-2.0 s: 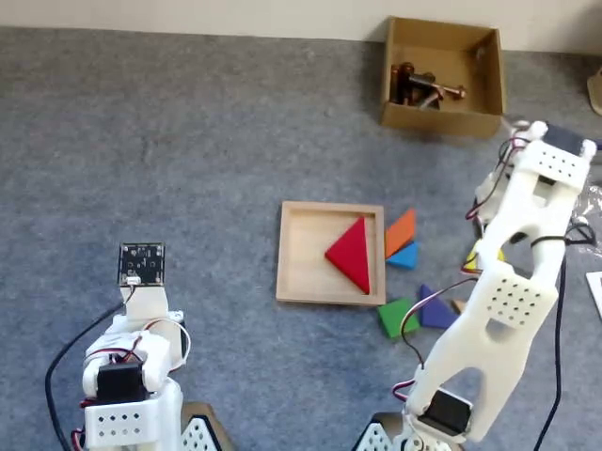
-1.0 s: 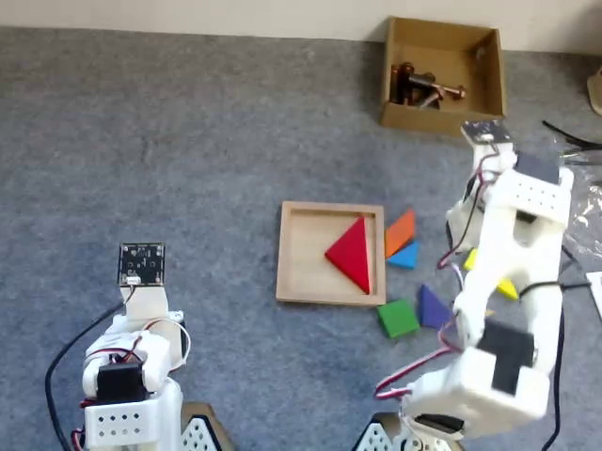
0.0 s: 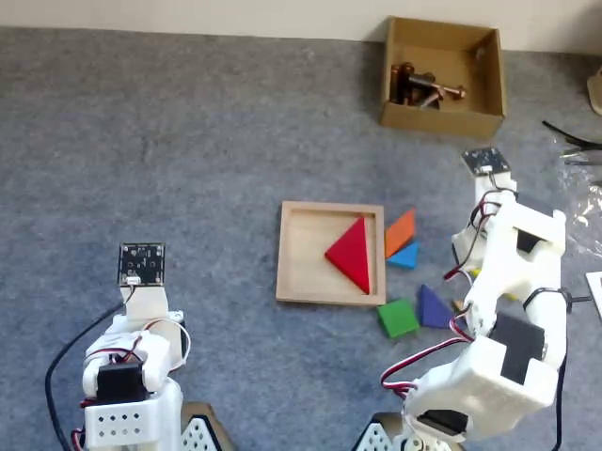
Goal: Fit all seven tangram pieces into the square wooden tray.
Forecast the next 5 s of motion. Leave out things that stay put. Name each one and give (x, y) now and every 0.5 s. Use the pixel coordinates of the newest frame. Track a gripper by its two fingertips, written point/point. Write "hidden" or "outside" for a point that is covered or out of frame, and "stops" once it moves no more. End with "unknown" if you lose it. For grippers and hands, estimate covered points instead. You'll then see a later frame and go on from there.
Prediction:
right gripper: (468, 269)/(506, 262) (468, 268)/(506, 263) (468, 267)/(506, 264) (470, 270)/(505, 268) (472, 274)/(503, 273) (472, 271)/(501, 273) (473, 265)/(501, 268) (474, 263)/(500, 267) stops

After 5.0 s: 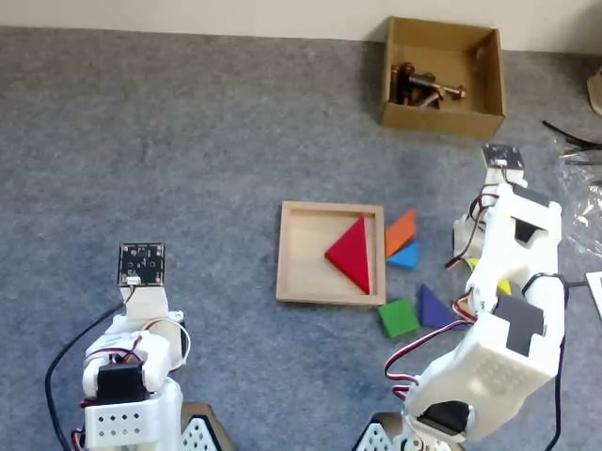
yellow large triangle: (490, 267) (490, 267) (490, 267) (490, 267) (490, 268) (490, 268) (490, 267) (486, 271) (480, 278) (476, 286) (477, 291)
tan small triangle: (471, 312) (471, 312) (471, 312) (471, 312) (471, 312) (471, 312) (471, 312) (471, 313) (472, 316) (472, 319) (472, 326)
right gripper: (476, 259)/(500, 265) (476, 259)/(501, 264) (476, 260)/(501, 263) (475, 261)/(500, 264) (475, 262)/(499, 264) (474, 262)/(499, 264) (471, 260)/(503, 265) (468, 260)/(504, 264) (464, 261)/(503, 263) stops

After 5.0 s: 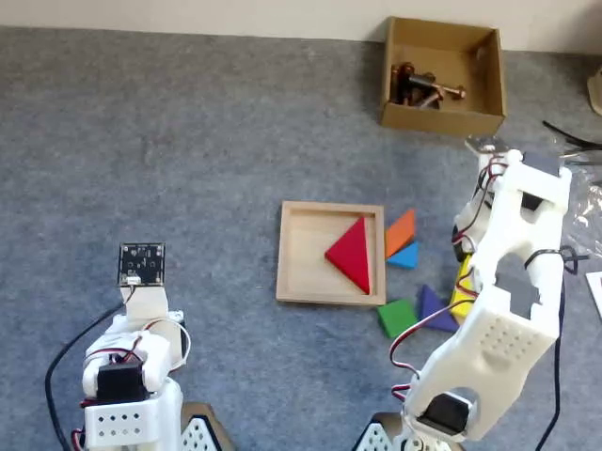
right gripper: (463, 264)/(501, 261) (489, 262)/(523, 256) (504, 257)/(534, 251) (499, 265)/(530, 260) (482, 284)/(518, 280) (481, 287)/(517, 279) (468, 289)/(509, 281) (468, 303)/(510, 303) (465, 300)/(505, 299) stops

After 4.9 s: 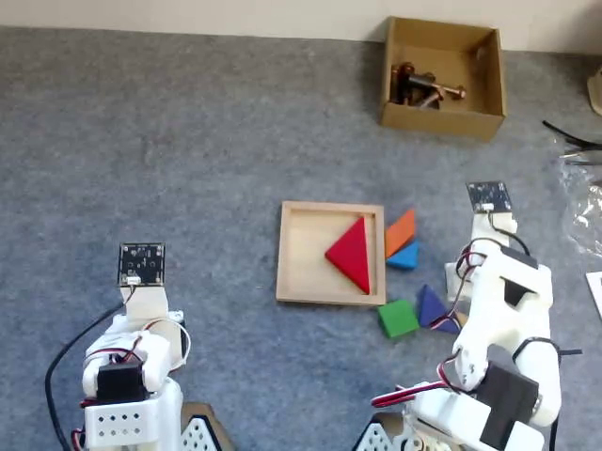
right gripper: (465, 298)/(503, 296) (468, 296)/(504, 295) (471, 294)/(505, 293) (473, 292)/(505, 292) (476, 290)/(506, 291) (479, 288)/(506, 289) (479, 288)/(506, 289) (469, 292)/(497, 292) (468, 292)/(495, 292) (466, 295)/(493, 295) (464, 298)/(492, 297)

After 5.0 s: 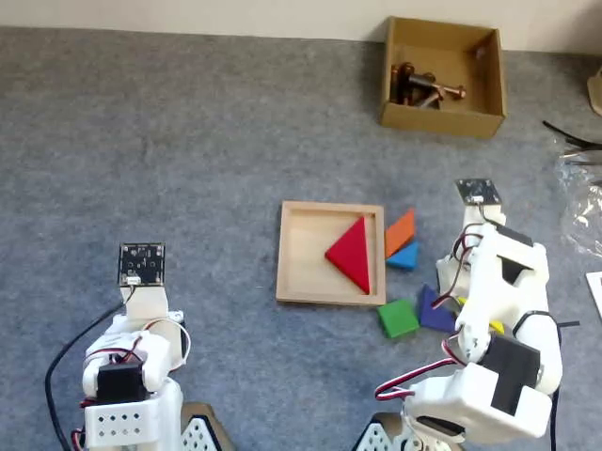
yellow large triangle: (481, 299) (481, 299) (477, 301) (478, 304) (480, 308) (484, 311) (491, 313) stops
tan small triangle: (472, 326) (472, 326) (472, 326) (471, 331) (471, 335) stops
right gripper: (464, 298)/(492, 297) (464, 298)/(492, 297) (459, 296)/(495, 295) (457, 303)/(496, 300) (455, 310)/(496, 306) (458, 315)/(500, 310) (468, 315)/(510, 312) (475, 313)/(515, 310) (478, 292)/(515, 291) (473, 274)/(512, 272) (468, 256)/(509, 253)

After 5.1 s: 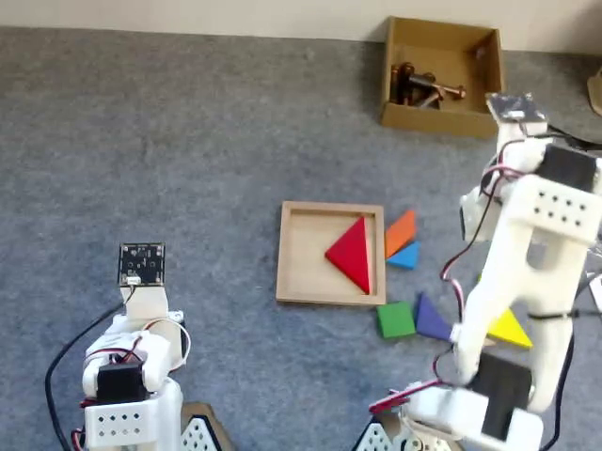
tan small triangle: (470, 338) (470, 338) (470, 338) (470, 338) (470, 338) (470, 338) (466, 349) stops
right gripper: (469, 254)/(512, 250) (465, 301)/(508, 300) (455, 312)/(499, 306) (464, 313)/(506, 304) (480, 321)/(519, 307) (477, 326)/(514, 310) (474, 328)/(505, 313) (475, 330)/(502, 316) (476, 330)/(501, 317) (475, 328)/(501, 320) (477, 323)/(503, 320)

